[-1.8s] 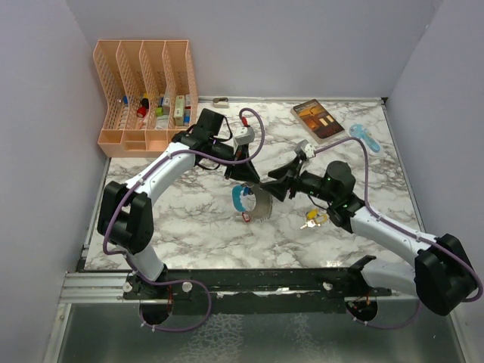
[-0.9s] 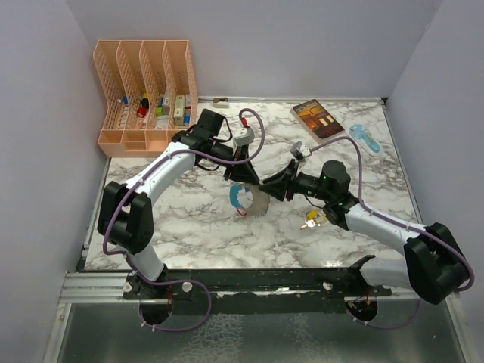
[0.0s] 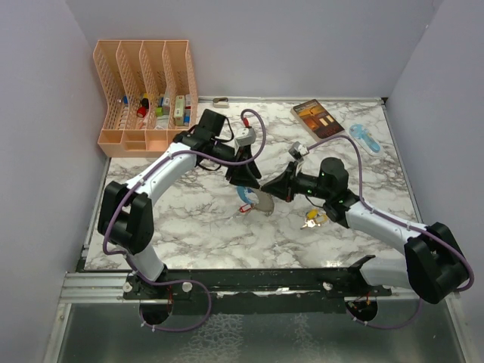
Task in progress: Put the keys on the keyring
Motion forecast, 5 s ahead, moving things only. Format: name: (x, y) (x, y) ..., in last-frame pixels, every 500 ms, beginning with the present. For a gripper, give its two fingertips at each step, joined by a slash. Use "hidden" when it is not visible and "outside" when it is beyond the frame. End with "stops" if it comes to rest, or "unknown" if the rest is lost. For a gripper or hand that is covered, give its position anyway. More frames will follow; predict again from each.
large keyring with blue grip: (256, 199) (256, 200) (257, 205) (257, 209) stops
key with red tag: (244, 209) (246, 209) (248, 214) (253, 219) (251, 222) (250, 222) (250, 222) (249, 224) stops
robot's left gripper: (262, 178)/(261, 186) (264, 186)/(263, 193) (262, 190)/(261, 194) stops
robot's right gripper: (262, 188)/(262, 187) (262, 188)/(262, 187) (262, 189)/(263, 188) (263, 190)/(263, 189) (271, 182)/(276, 172) (280, 177)/(284, 172) (267, 190)/(269, 186) (264, 188)/(266, 185) stops

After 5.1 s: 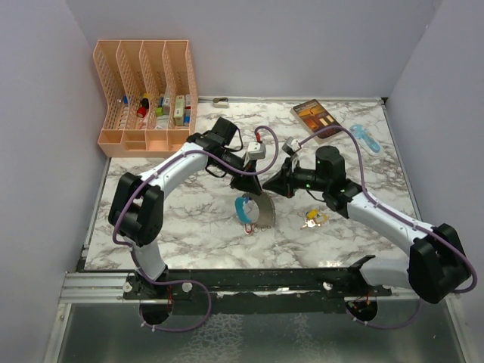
large keyring with blue grip: (255, 209) (255, 210) (255, 211) (255, 211) (256, 212) (258, 215) (259, 219) stops
key with blue tag: (247, 200) (246, 201) (246, 201) (246, 201) (247, 202) (249, 205) (250, 208) stops
robot's left gripper: (262, 192)/(262, 193) (262, 193)/(262, 194) (262, 193)/(262, 194) (262, 193)/(261, 194) (262, 193)/(262, 194) (264, 196)/(264, 197) (263, 199)/(263, 200) stops
robot's right gripper: (263, 186)/(263, 185) (266, 188)/(267, 186) (264, 192)/(265, 189) (262, 188)/(263, 187) (263, 188)/(263, 187) (266, 192)/(267, 191) (272, 198)/(272, 197) (266, 191)/(268, 188) (264, 192)/(266, 190) (264, 194)/(265, 193) (266, 197)/(266, 196)

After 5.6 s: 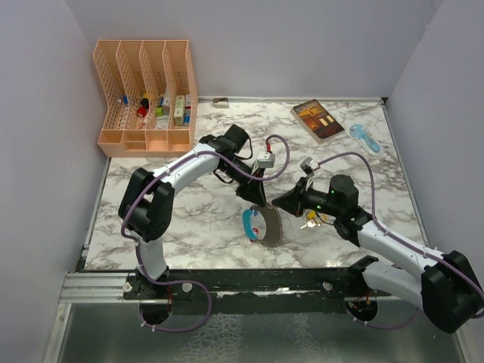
large keyring with blue grip: (262, 225) (262, 225) (262, 226) (262, 227) (263, 227) (265, 227) (263, 220) (261, 215) (260, 215) (263, 225) (262, 235)
key with red tag: (254, 234) (256, 234) (256, 234) (256, 235) (257, 235) (257, 238) (252, 238) (251, 234) (250, 235) (258, 240) (259, 254)
key with blue tag: (255, 213) (257, 214) (256, 216) (256, 217) (256, 216) (256, 214) (254, 210) (252, 206) (251, 207) (253, 215) (247, 226)
robot's right gripper: (272, 201)/(273, 201) (273, 202)/(274, 201) (272, 202)/(273, 201) (272, 202)/(272, 201) (271, 202)/(272, 202) (272, 202)/(273, 201) (275, 192)/(278, 188) (269, 196)/(272, 192) (267, 195)/(268, 194) (271, 201)/(272, 200) (272, 200)/(272, 199)

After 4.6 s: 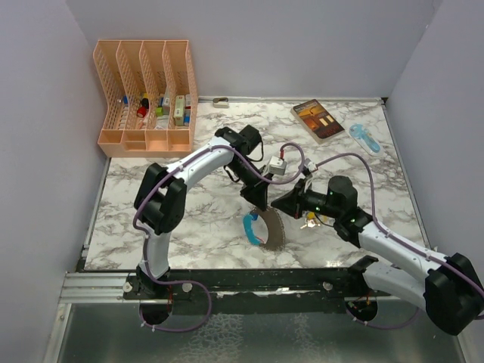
large keyring with blue grip: (264, 228) (262, 237) (261, 239) (261, 239) (261, 239) (261, 239) (262, 241) (263, 236) (262, 219) (262, 207) (259, 204)
key with red tag: (259, 240) (259, 258) (259, 262) (259, 262) (259, 262) (259, 262) (261, 264) (261, 262) (257, 256) (259, 245) (258, 241)
key with blue tag: (254, 217) (245, 228) (243, 231) (243, 231) (243, 231) (243, 231) (243, 230) (248, 224) (261, 207) (257, 194) (252, 193)
robot's left gripper: (266, 208)/(266, 209) (264, 205)/(264, 205) (238, 168)/(238, 169) (221, 155)/(225, 161) (220, 153)/(224, 159) (219, 153)/(223, 159) (219, 153)/(223, 159) (228, 152)/(232, 157) (250, 163)/(255, 170) (257, 175)/(261, 184) (266, 180)/(266, 189)
robot's right gripper: (272, 202)/(272, 202) (272, 198)/(273, 198) (263, 199)/(266, 197) (251, 204)/(254, 202) (250, 211)/(254, 209) (249, 209)/(251, 208) (252, 212)/(252, 211) (257, 207)/(258, 206) (266, 187)/(267, 187) (268, 175)/(269, 175) (266, 174)/(266, 174)

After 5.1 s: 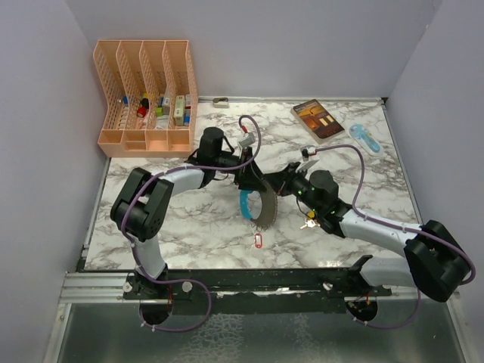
large keyring with blue grip: (259, 204) (261, 203) (263, 204) (268, 209) (266, 209) (258, 206) (259, 191) (264, 177) (266, 174) (265, 186) (268, 190)
key with red tag: (258, 240) (258, 237) (258, 237) (261, 239) (264, 240) (257, 232) (249, 208) (248, 198) hidden hidden (255, 218)
key with blue tag: (250, 193) (254, 193) (258, 194) (257, 201) (257, 201) (255, 197) (257, 180) (265, 165) (269, 161) (267, 174) (257, 180)
robot's left gripper: (267, 181)/(267, 189) (267, 185)/(267, 190) (269, 184)/(268, 188) (269, 189)/(268, 190) (268, 189)/(267, 190) (265, 191)/(263, 192) (269, 174)/(267, 176) (278, 162)/(276, 162) (288, 145)/(287, 148) (278, 169)/(277, 172) (276, 171)/(276, 174)
robot's right gripper: (265, 174)/(266, 174) (270, 173)/(271, 173) (269, 173)/(270, 173) (269, 175)/(270, 175) (270, 175)/(271, 175) (280, 179)/(286, 178) (267, 192)/(275, 183) (258, 180)/(259, 179) (267, 166)/(268, 165) (264, 185)/(265, 184) (274, 187)/(282, 177)

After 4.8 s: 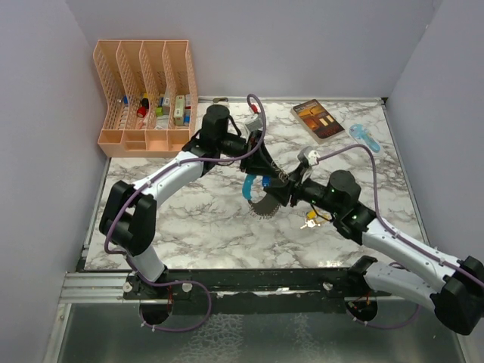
key with red tag: hidden (254, 217) (252, 215) (250, 213) (250, 213) (250, 214) (249, 214) (252, 210) (258, 205) (263, 207) (266, 213)
key with blue tag: (265, 181) hidden hidden hidden hidden hidden hidden (261, 185) (262, 188) stops
robot's left gripper: (278, 169)/(277, 173) (271, 171)/(271, 175) (270, 174)/(270, 178) (272, 178)/(272, 182) (272, 178)/(272, 182) (272, 178)/(272, 183) (271, 178)/(271, 183) (272, 176)/(272, 180) (274, 177)/(274, 183) (274, 179)/(273, 188) (273, 182)/(273, 186)
robot's right gripper: (264, 187)/(269, 182) (291, 171)/(298, 164) (274, 173)/(279, 168) (268, 170)/(273, 165) (270, 169)/(275, 164) (267, 172)/(272, 167) (270, 170)/(271, 169) (273, 169)/(274, 169) (270, 174)/(271, 174) stops

